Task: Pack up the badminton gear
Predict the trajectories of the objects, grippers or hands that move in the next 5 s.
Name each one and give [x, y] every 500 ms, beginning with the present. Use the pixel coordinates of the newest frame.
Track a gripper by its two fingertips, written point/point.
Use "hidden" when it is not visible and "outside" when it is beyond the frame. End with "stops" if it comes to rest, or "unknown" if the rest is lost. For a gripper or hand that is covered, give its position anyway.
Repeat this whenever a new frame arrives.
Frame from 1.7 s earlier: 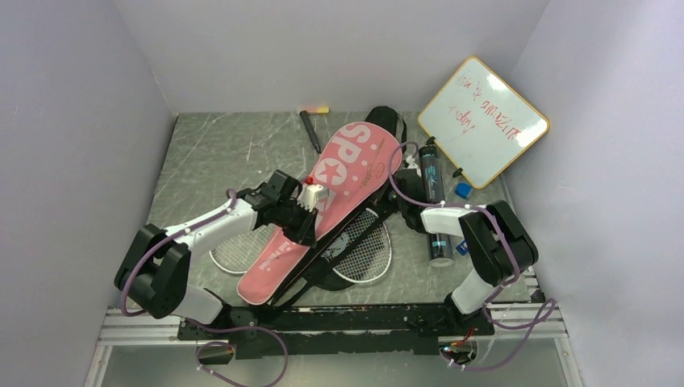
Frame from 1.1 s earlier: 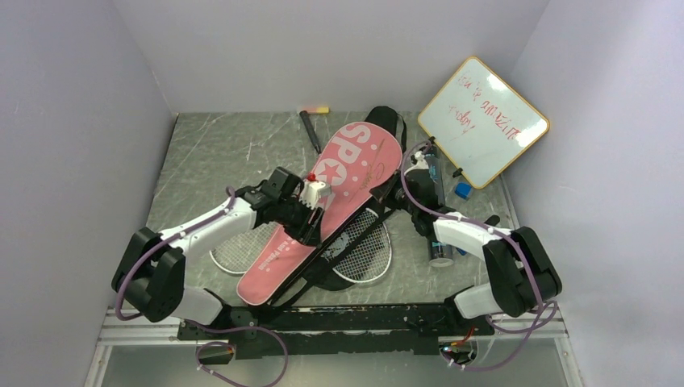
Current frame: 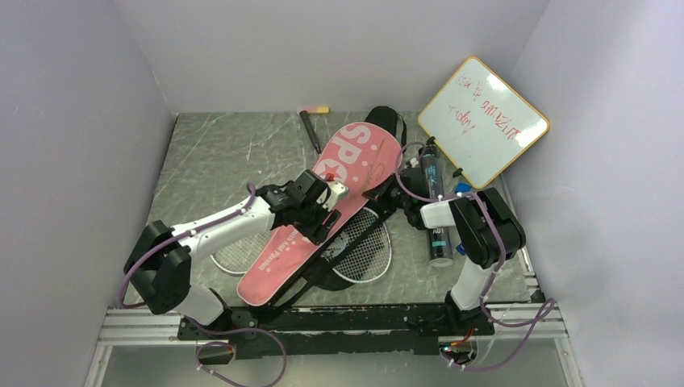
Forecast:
robot's left gripper: [310, 227]/[324, 240] [314, 218]/[333, 237] [324, 217]/[349, 240] [322, 235]/[323, 235] [317, 213]/[317, 213] [302, 208]/[302, 208] [293, 210]/[293, 211] [284, 212]/[285, 212] stops
robot's right gripper: [364, 195]/[364, 195] [367, 174]/[367, 174] [369, 174]/[369, 174] [374, 174]/[374, 175] [390, 131]/[410, 145] [417, 150]/[437, 162] [434, 191]/[445, 196] [406, 207]/[416, 211] [405, 192]/[413, 196] [404, 181]/[409, 182] [402, 181]/[409, 182]

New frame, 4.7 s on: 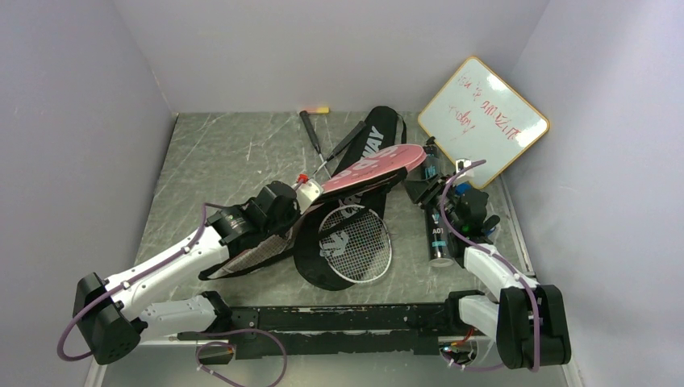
robot's right gripper: [403, 181]/[409, 182] [402, 179]/[408, 180] [405, 184]/[411, 186] [405, 184]/[411, 185] [400, 178]/[406, 178] [398, 174]/[399, 173] [385, 179]/[386, 179] [376, 182]/[379, 181] [394, 164]/[401, 166] [408, 165]/[416, 167] [418, 167]/[426, 170]

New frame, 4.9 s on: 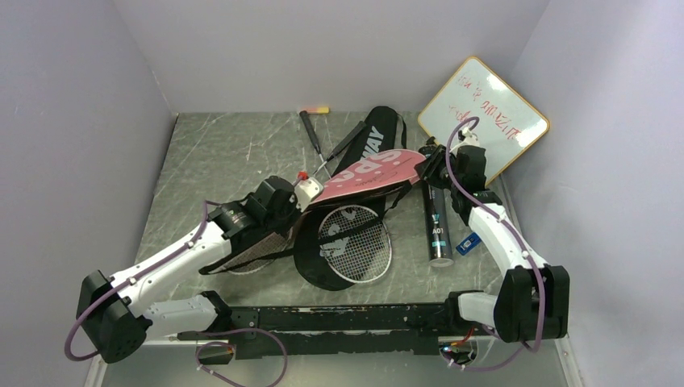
robot's right gripper: [416, 167]/[424, 170] [415, 187]/[423, 189] [404, 182]/[415, 183] [403, 176]/[410, 176] [405, 176]/[413, 177] [401, 180]/[409, 182] [398, 174]/[406, 174] [398, 166]/[406, 166] [396, 164]/[403, 165] stops

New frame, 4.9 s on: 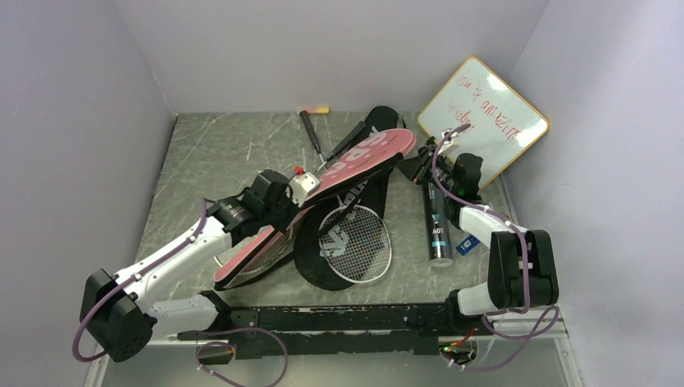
robot's right gripper: [395, 162]/[398, 163] [394, 160]/[401, 161] [395, 160]/[402, 162] [397, 166]/[408, 169] [407, 170]/[416, 172] [394, 174]/[403, 172] [397, 168]/[408, 167] [393, 160]/[402, 158] [392, 158]/[401, 156] [388, 150]/[394, 146] [387, 151]/[388, 150]

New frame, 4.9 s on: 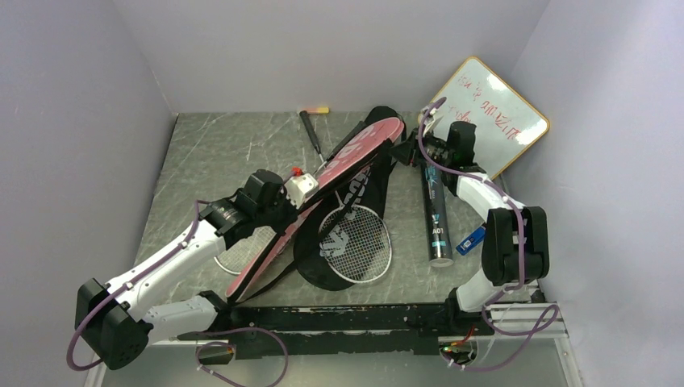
pink racket bag: [316, 199] [317, 199] [317, 201] [317, 202] [317, 201] [316, 201] [316, 200] [315, 199] [315, 203] [308, 215] [306, 221]
robot's left gripper: [297, 218]/[297, 218] [296, 219]/[296, 219] [291, 226]/[292, 226] [287, 211]/[287, 211] [278, 210]/[278, 211] [279, 209]/[279, 209] [282, 210]/[282, 211] [285, 214]/[286, 214] [278, 208]/[288, 216] [299, 196]/[313, 207] [335, 207]/[354, 233]
robot's right gripper: [386, 151]/[389, 149] [386, 150]/[386, 150] [364, 173]/[364, 173] [402, 167]/[402, 167] [371, 192]/[371, 192] [378, 188]/[378, 188] [397, 166]/[420, 174] [395, 145]/[410, 166] [408, 150]/[408, 151] [388, 158]/[388, 158] [396, 162]/[396, 163]

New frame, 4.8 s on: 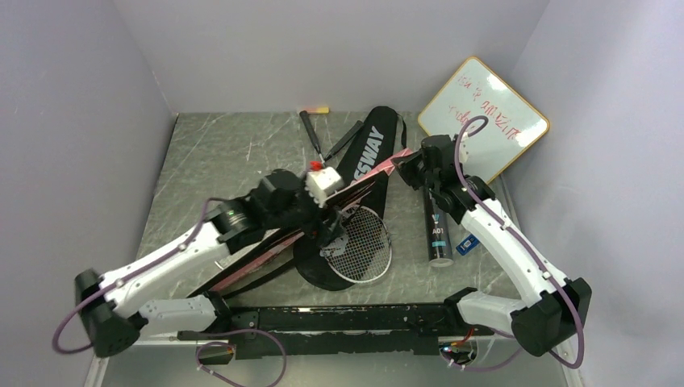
pink racket bag: [306, 220] [307, 222] [308, 223] [308, 223] [309, 216] [310, 207] [310, 206] [310, 208] [309, 210] [306, 210] [303, 210]
robot's left gripper: [326, 207]/[345, 231] [321, 198]/[340, 224] [312, 202]/[332, 230] [310, 209]/[318, 220] [309, 196]/[310, 196] [303, 198]/[303, 200] [309, 209]/[309, 209] [307, 214]/[307, 214] [298, 214]/[298, 214] stops
robot's right gripper: [395, 161]/[395, 162] [402, 163]/[402, 163] [403, 164]/[403, 165] [402, 165]/[402, 166] [406, 167]/[406, 167] [392, 203]/[393, 205] [387, 201]/[402, 211] [389, 225]/[404, 226] [382, 226]/[403, 209] [371, 225]/[381, 200] [377, 230]/[382, 206]

